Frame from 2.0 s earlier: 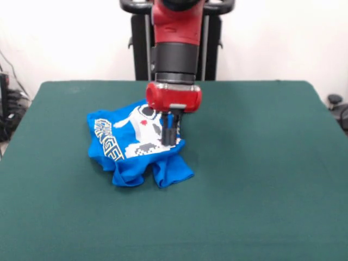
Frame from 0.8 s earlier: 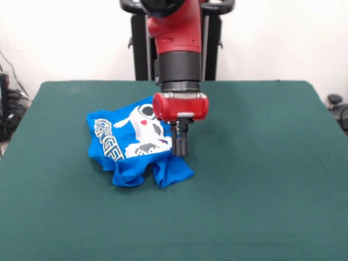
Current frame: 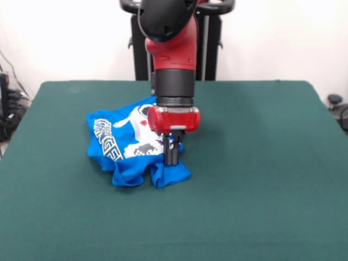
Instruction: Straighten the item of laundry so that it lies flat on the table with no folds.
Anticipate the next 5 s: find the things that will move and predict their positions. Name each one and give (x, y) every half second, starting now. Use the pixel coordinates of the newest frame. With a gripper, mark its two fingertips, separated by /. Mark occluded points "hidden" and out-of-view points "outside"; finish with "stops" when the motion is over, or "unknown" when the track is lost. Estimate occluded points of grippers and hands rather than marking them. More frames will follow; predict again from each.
gripper: (172, 165)/(172, 165) (174, 165)/(156, 165) (175, 165)/(157, 166) (176, 164)/(159, 167) (177, 164)/(162, 167) (180, 159)/(170, 166) (180, 159)/(170, 167) (180, 159)/(170, 167) (176, 162)/(176, 163) stops

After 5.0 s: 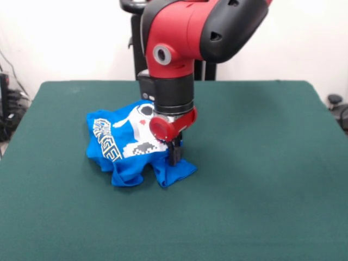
blue printed T-shirt: (140, 140) (141, 140) (141, 140) (141, 140) (141, 140) (141, 140) (141, 140) (145, 140) (154, 141) (160, 143) (165, 143)
gripper: (176, 163)/(176, 163) (181, 159)/(170, 167) (181, 160)/(169, 168) (181, 160)/(169, 169) (181, 161)/(170, 169) (177, 165)/(177, 165) (177, 164)/(177, 164) (191, 160)/(191, 160) (213, 164)/(213, 164) (224, 166)/(224, 166) (237, 159)/(237, 159)

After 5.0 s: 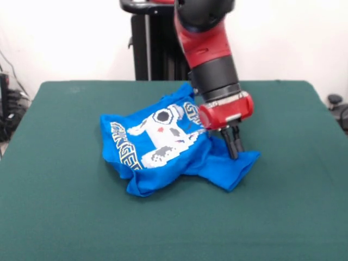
blue printed T-shirt: (166, 142) (182, 145) (194, 150) (209, 154) (236, 159) (259, 162) (268, 163) stops
gripper: (241, 156)/(241, 156) (267, 150)/(267, 150) (282, 158)/(282, 158) (299, 165)/(299, 165) (333, 164)/(333, 164) outside outside (345, 160)/(329, 165) (330, 137)/(316, 142) (323, 100)/(309, 104) (270, 101)/(255, 104)

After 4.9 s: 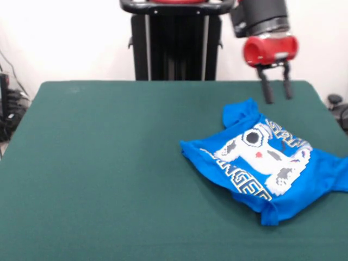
gripper: (292, 98)/(277, 101) (233, 100)/(218, 102) (210, 91)/(192, 93) (189, 95)/(176, 99) (182, 101)/(168, 107) (181, 118)/(164, 126) (193, 149)/(179, 164) (195, 163)/(183, 178) (201, 166)/(188, 181) (221, 161)/(207, 176) (230, 156)/(218, 171)

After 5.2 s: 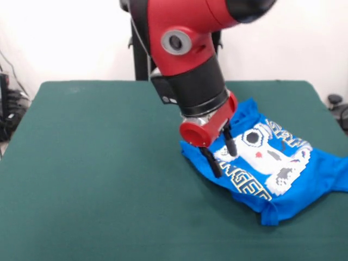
gripper: (234, 156)/(223, 171) (227, 165)/(216, 180) (205, 172)/(192, 185) (200, 169)/(186, 181) (203, 172)/(188, 184) (206, 174)/(192, 186) (205, 175)/(191, 187) (203, 177)/(189, 189) (204, 178)/(189, 190) (207, 179)/(193, 191) (213, 176)/(198, 189)

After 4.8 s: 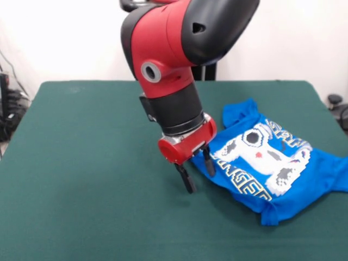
gripper: (211, 177)/(196, 189) (214, 176)/(198, 189) (215, 178)/(200, 190) (219, 179)/(204, 192) (224, 181)/(209, 194) (222, 183)/(212, 192) (217, 188)/(217, 188) (216, 190)/(216, 190) (208, 186)/(208, 186) (186, 186)/(186, 186) (183, 180)/(183, 180)

